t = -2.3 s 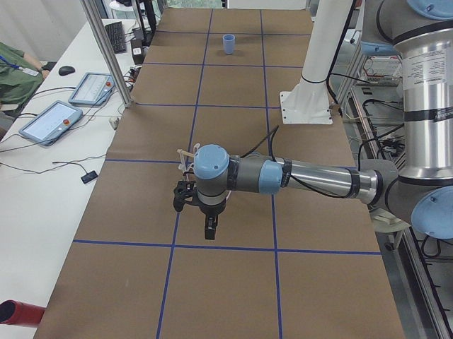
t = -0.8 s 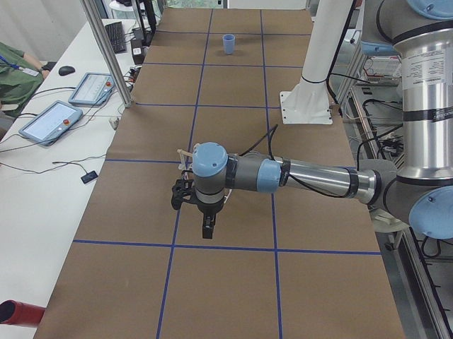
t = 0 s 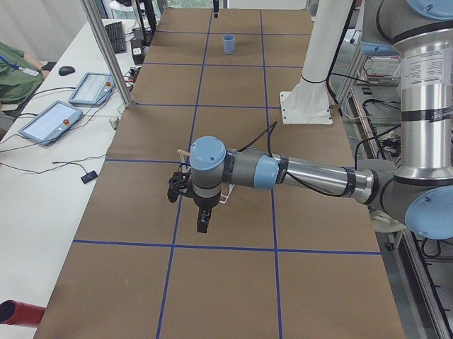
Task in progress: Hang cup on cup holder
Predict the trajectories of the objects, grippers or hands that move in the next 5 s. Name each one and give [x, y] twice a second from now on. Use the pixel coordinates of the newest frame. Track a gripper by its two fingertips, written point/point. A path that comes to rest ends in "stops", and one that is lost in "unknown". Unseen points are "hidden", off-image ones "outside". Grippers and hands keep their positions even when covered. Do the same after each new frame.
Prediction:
light blue cup: [229, 44] [229, 44] [229, 44] [229, 44] [229, 44] [227, 44] [222, 43] [217, 43] [219, 41] [223, 36] [228, 31]
robot's left gripper: [204, 229]/[209, 205] [204, 229]/[209, 205] [203, 229]/[209, 204] [203, 228]/[208, 204] [203, 228]/[208, 204] [202, 228]/[208, 204] [200, 225]/[206, 201] [181, 202]/[189, 179] [181, 156]/[185, 133] [197, 109]/[197, 88] [211, 74]/[209, 53]
robot's right gripper: [218, 19]/[217, 14] [224, 30]/[223, 25] [227, 36]/[225, 30] [229, 38]/[227, 32] [230, 40]/[229, 34] [230, 40]/[230, 39] [229, 38]/[228, 38] [219, 38]/[219, 38] [219, 40]/[219, 41] [224, 36]/[224, 36] [231, 34]/[231, 35]

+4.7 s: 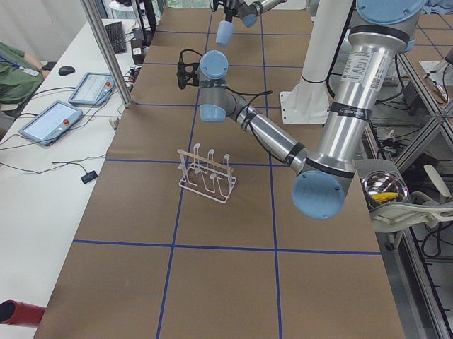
light blue cup: [224, 33] [230, 30] [236, 28] [241, 25] [243, 24] [244, 24] [246, 24] [247, 25] [248, 26] [249, 27] [234, 40]
robot's left gripper: [203, 93]/[202, 71] [216, 64]/[214, 43] [228, 49]/[224, 29] [233, 46]/[229, 27] [235, 46]/[232, 26] [238, 44]/[234, 24] [240, 44]/[237, 24] [240, 42]/[237, 26] [240, 42]/[238, 27] [243, 42]/[240, 27] [232, 47]/[231, 31]
robot's right gripper: [227, 36]/[227, 36] [234, 33]/[234, 34] [239, 35]/[239, 35] [241, 35]/[240, 35] [241, 34]/[241, 35] [242, 34]/[242, 35] [243, 35]/[243, 36] [244, 35]/[244, 36] [245, 28]/[244, 41] [244, 27]/[242, 44] [235, 28]/[232, 42]

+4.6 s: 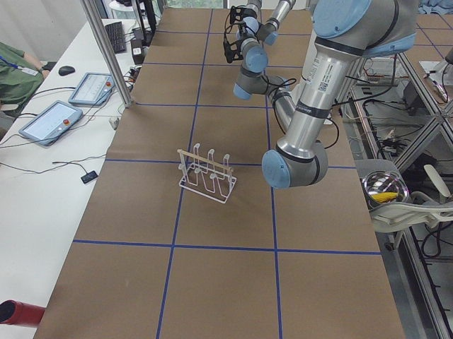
light blue cup: [249, 27] [233, 41] [217, 57] [205, 74] [193, 91] [183, 106] [178, 114] [174, 122] [180, 127] [187, 132] [191, 135]
robot's left gripper: [243, 42]/[240, 27] [230, 49]/[229, 33] [216, 66]/[216, 51] [202, 78]/[202, 63] [187, 96]/[189, 80] [176, 114]/[179, 98] [167, 124]/[170, 109] [168, 125]/[171, 111] [175, 127]/[178, 115] [180, 133]/[184, 121] [184, 136]/[187, 125]
robot's right gripper: [244, 27]/[242, 44] [233, 28]/[230, 41] [206, 26]/[202, 31] [193, 20]/[189, 18] [202, 20]/[199, 15] [212, 19]/[210, 13] [219, 14]/[218, 6] stops

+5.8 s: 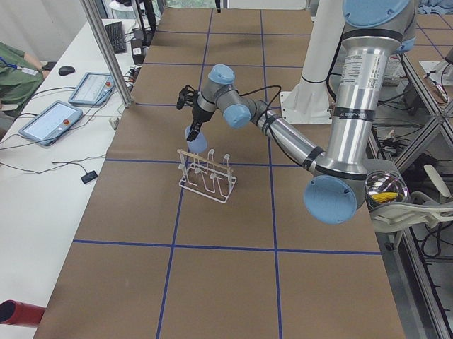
light blue cup: [196, 139] [199, 143] [198, 146] [199, 148] [199, 151] stops
robot's left gripper: [189, 140]/[192, 129] [192, 144]/[195, 133] [192, 147]/[195, 136] [189, 148]/[194, 133] [190, 147]/[195, 132] [184, 171]/[192, 154] [191, 216]/[199, 196] [203, 237]/[209, 215] [213, 240]/[217, 217] [216, 243]/[220, 219] [218, 241]/[221, 216]
robot's right gripper: [220, 13]/[220, 5] [220, 13]/[220, 6] [220, 13]/[220, 6] [220, 13]/[220, 6] [220, 11]/[219, 4] [220, 7]/[220, 0] [223, 2]/outside [226, 3]/outside stops

